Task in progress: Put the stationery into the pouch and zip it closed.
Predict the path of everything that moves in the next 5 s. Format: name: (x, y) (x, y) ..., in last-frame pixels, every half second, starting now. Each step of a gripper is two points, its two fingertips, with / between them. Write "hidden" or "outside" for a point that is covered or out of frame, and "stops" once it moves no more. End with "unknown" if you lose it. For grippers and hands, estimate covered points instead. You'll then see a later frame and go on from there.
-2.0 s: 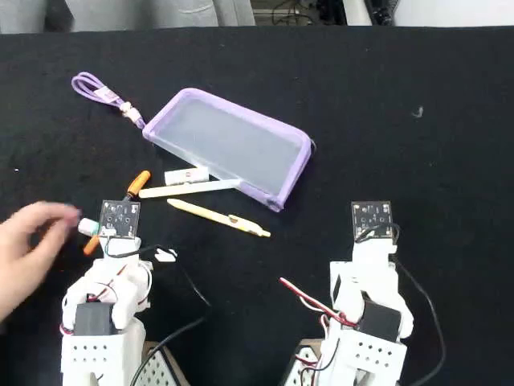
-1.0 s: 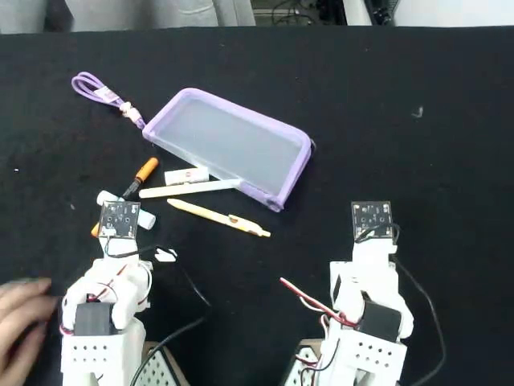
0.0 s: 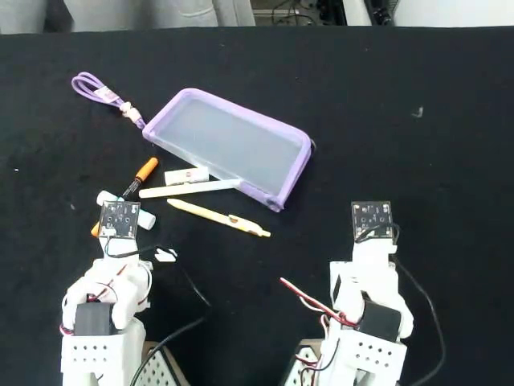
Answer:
left gripper: (120, 269)/(128, 269) (120, 269)/(128, 269) (120, 269)/(128, 269) (120, 269)/(128, 269) (123, 268)/(131, 269) (124, 258)/(133, 261) (116, 228)/(126, 229) (87, 193)/(96, 193) (64, 159)/(76, 156) (70, 154)/(82, 149) (46, 178)/(58, 170)
right gripper: (357, 269)/(366, 270) (357, 269)/(366, 270) (357, 269)/(366, 270) (357, 269)/(366, 270) (357, 269)/(366, 270) (357, 269)/(365, 269) (357, 269)/(365, 269) (357, 269)/(365, 269) (357, 269)/(365, 269) (357, 269)/(365, 269) (352, 247)/(364, 246)

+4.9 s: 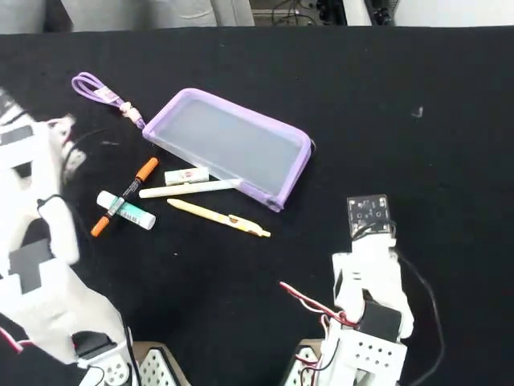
purple mesh zipper pouch: (228, 148) (228, 148) (228, 148) (228, 148) (228, 148) (228, 148) (236, 144) (263, 142) (282, 142) stops
left gripper: (48, 175)/(60, 167) (34, 194)/(45, 187) (24, 203)/(36, 197) stops
right gripper: (357, 253)/(367, 253) (319, 208)/(345, 199) (277, 164)/(310, 148) (210, 127)/(240, 111) (172, 108)/(199, 93) (153, 124)/(178, 107) (156, 144)/(174, 122) (178, 150)/(190, 124) (190, 150)/(198, 124) (189, 154)/(195, 128) (185, 159)/(191, 132)

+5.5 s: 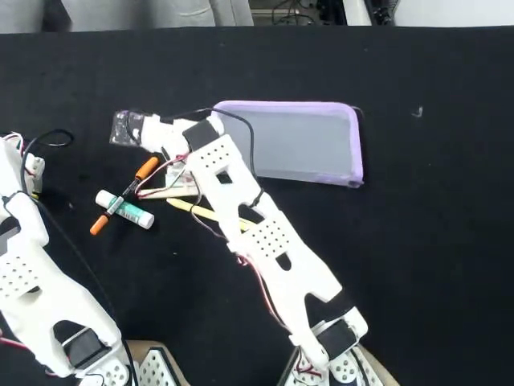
purple mesh zipper pouch: (286, 142) (292, 139) (295, 137) (288, 136) (288, 136) (288, 136) (286, 133) (275, 124) (264, 121) stops
white eraser: (187, 178) (192, 184) (196, 190) stops
pale cream pen: (190, 191) (193, 197) (194, 203) stops
left gripper: (24, 203)/(36, 197) (24, 203)/(36, 197) (24, 203)/(36, 197) (24, 203)/(36, 197) (24, 203)/(36, 197) (24, 203)/(36, 197) (24, 203)/(36, 197) (24, 203)/(36, 197) (28, 198)/(40, 192) (50, 170)/(61, 165) (76, 149)/(85, 145)
right gripper: (181, 163)/(187, 136) (188, 154)/(192, 132) (190, 146)/(194, 127) (177, 144)/(185, 123) (179, 147)/(186, 128) (189, 140)/(191, 132) (182, 124)/(185, 117) (174, 93)/(178, 86) (166, 53)/(173, 47) (170, 47)/(177, 40) (180, 41)/(188, 35)

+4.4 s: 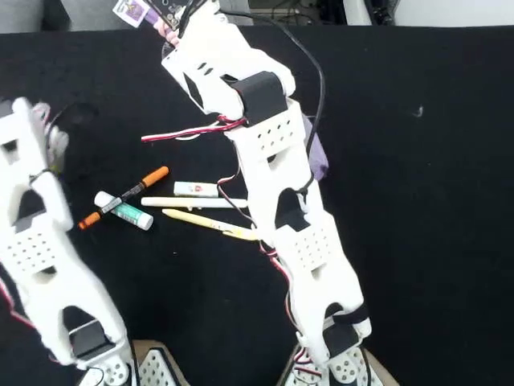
purple mesh zipper pouch: (264, 122) (264, 122) (245, 123) (257, 133) (253, 121) (252, 115) (259, 144) (261, 182) (260, 192) (261, 186) (260, 180)
left gripper: (43, 177)/(55, 171) (77, 145)/(87, 141) (70, 167)/(80, 163) (68, 168)/(78, 164) (68, 168)/(78, 164) (68, 168)/(78, 164) (68, 168)/(78, 164) (68, 170)/(78, 166) (77, 174)/(87, 171) (79, 171)/(89, 168) (73, 162)/(83, 158)
right gripper: (169, 47)/(177, 40) (170, 47)/(177, 41) (218, 16)/(230, 10) (212, 5)/(224, 0) (209, 33)/(220, 27) (204, 61)/(215, 54) (217, 109)/(227, 102) (225, 170)/(235, 163) (219, 196)/(228, 190) (214, 195)/(223, 189) (210, 193)/(219, 187)

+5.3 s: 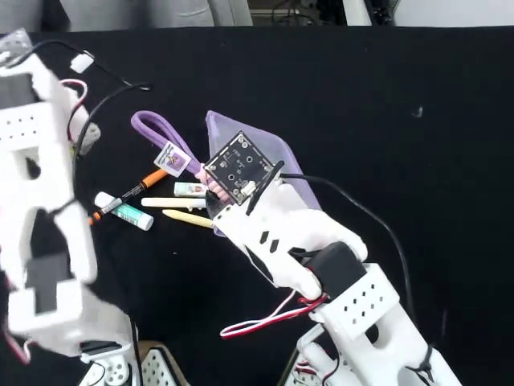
purple mesh zipper pouch: (260, 177) (260, 177) (261, 177) (261, 177) (261, 177) (261, 177) (254, 167) (264, 162) stops
left gripper: (70, 156)/(80, 153) (61, 182)/(74, 179) (98, 178)/(126, 167) (140, 196)/(170, 196) (182, 214)/(214, 224) (212, 227)/(240, 245) (192, 207)/(222, 222) (189, 203)/(216, 215) (182, 212)/(213, 220) (194, 214)/(223, 226) (194, 206)/(220, 220)

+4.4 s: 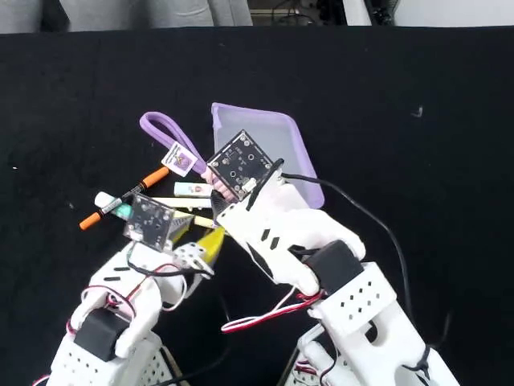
purple mesh zipper pouch: (265, 160) (264, 159) (263, 158) (261, 157) (258, 156) (255, 155) (237, 156) (225, 157) (220, 155) (215, 154) (223, 155)
left gripper: (194, 216)/(224, 227) (194, 208)/(221, 221) (194, 200)/(217, 215) (200, 198)/(214, 211) (204, 199)/(210, 204) (201, 197)/(206, 201) (173, 187)/(179, 190) (155, 184)/(161, 186) (149, 182)/(155, 184) (143, 180)/(149, 183) (152, 181)/(167, 185)
right gripper: (213, 191)/(222, 185) (213, 191)/(222, 185) (213, 191)/(222, 186) (213, 191)/(222, 186) (213, 191)/(222, 186) (218, 190)/(227, 184) (239, 184)/(248, 179) (255, 179)/(264, 175) (263, 178)/(272, 174) (271, 178)/(280, 174) (275, 182)/(284, 178)

